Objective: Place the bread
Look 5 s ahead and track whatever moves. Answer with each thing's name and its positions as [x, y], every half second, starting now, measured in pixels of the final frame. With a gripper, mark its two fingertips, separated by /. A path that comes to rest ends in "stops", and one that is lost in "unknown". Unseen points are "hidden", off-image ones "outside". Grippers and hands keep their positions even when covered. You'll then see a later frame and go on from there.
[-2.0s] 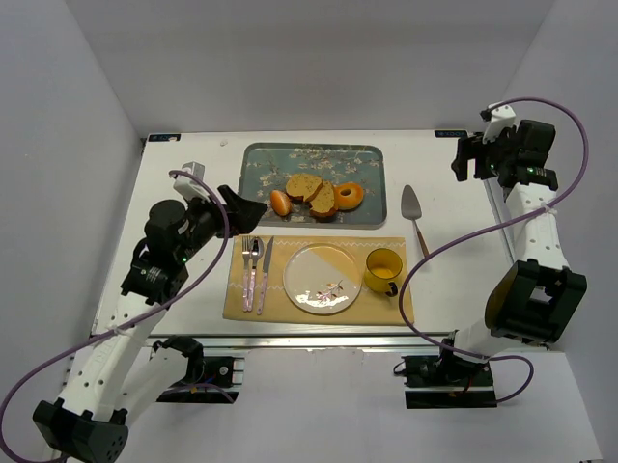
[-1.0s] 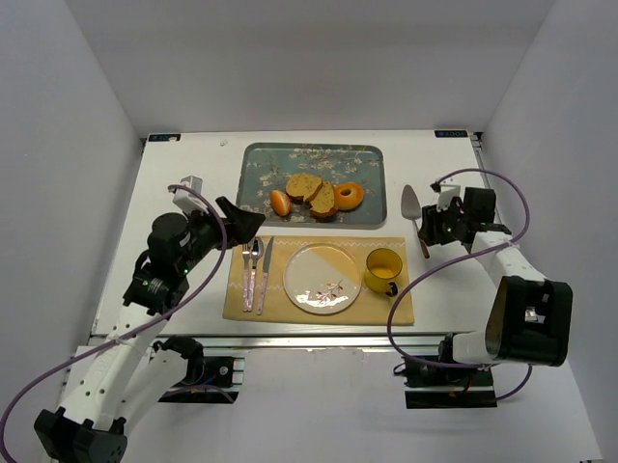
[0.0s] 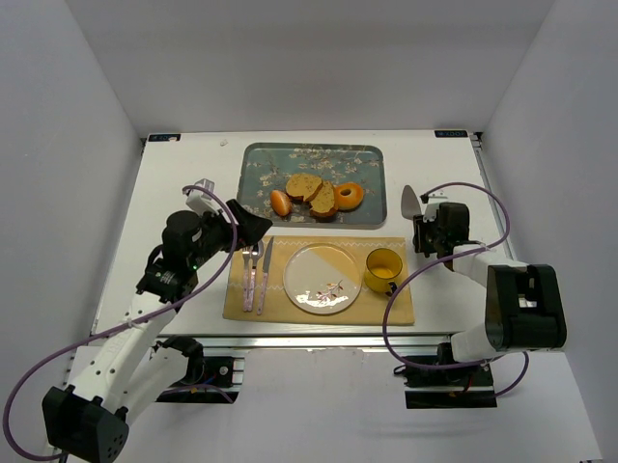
metal cake server with wooden handle: [414, 216] [414, 215] [410, 206] [397, 175] [383, 176] [380, 189] [374, 201] [369, 206] [367, 210] [363, 212] [373, 207]
orange bagel: [349, 196] [349, 196] [349, 196] [349, 196] [349, 196] [347, 198] [343, 204] [343, 205] [343, 208] [340, 209] [348, 202]
robot's right gripper: [415, 241]/[425, 239] [416, 242]/[421, 241] [418, 240]/[422, 239] [414, 186]/[417, 184] [399, 195]/[402, 192] [404, 206]/[406, 203] [400, 221]/[402, 219] [395, 220]/[396, 216] [392, 221]/[394, 218] [386, 222]/[387, 219] [394, 218]/[395, 216]

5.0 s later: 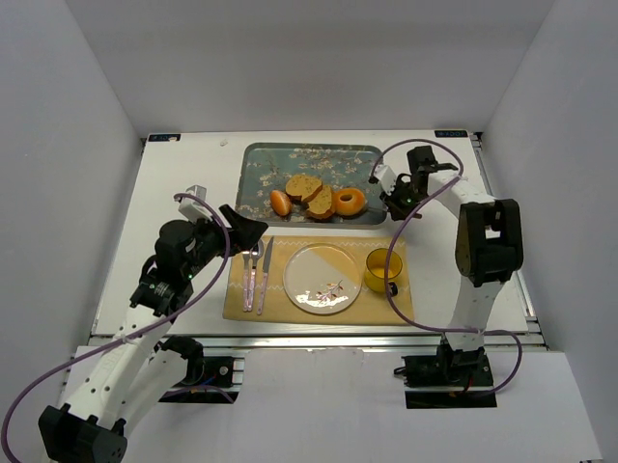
metal cake server with wooden handle: [373, 206] [377, 205] [376, 211] [369, 215] [367, 212] [371, 208] [376, 206] [378, 205] [372, 205] [358, 218] [340, 248]
orange bagel: [349, 202] [352, 201] [350, 207] [346, 210] [344, 208] [346, 202] [354, 198] [358, 197] [352, 200] [337, 216] [320, 250]
robot's right gripper: [394, 218]/[395, 216] [402, 218]/[403, 216] [401, 222]/[402, 220] [394, 226]/[394, 223] [389, 225]/[390, 222] [388, 222]/[390, 220] [396, 219]/[398, 217] [399, 218]/[400, 215] [400, 209]/[402, 206] [383, 220]/[384, 217] [370, 248]/[369, 244]

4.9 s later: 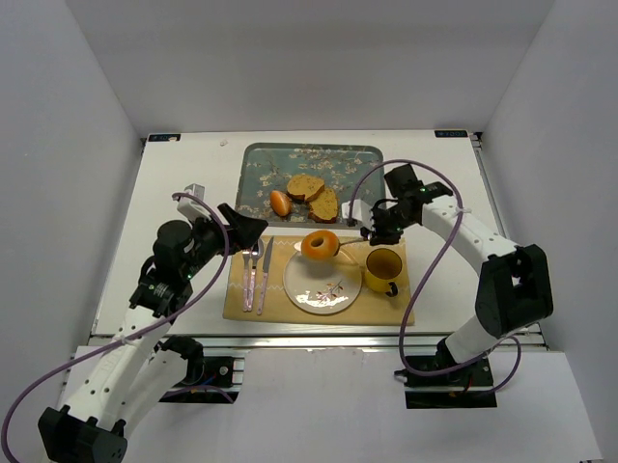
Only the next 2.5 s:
metal cake server with wooden handle: [341, 245] [336, 258] [331, 233] [390, 186] [434, 210] [439, 213]
orange bagel: [320, 245] [322, 263] stops
robot's right gripper: [370, 243]/[370, 240] [370, 248]/[369, 244] [366, 227]/[365, 223] [399, 195]/[401, 191] [445, 239]/[449, 238] [442, 233]/[471, 228]

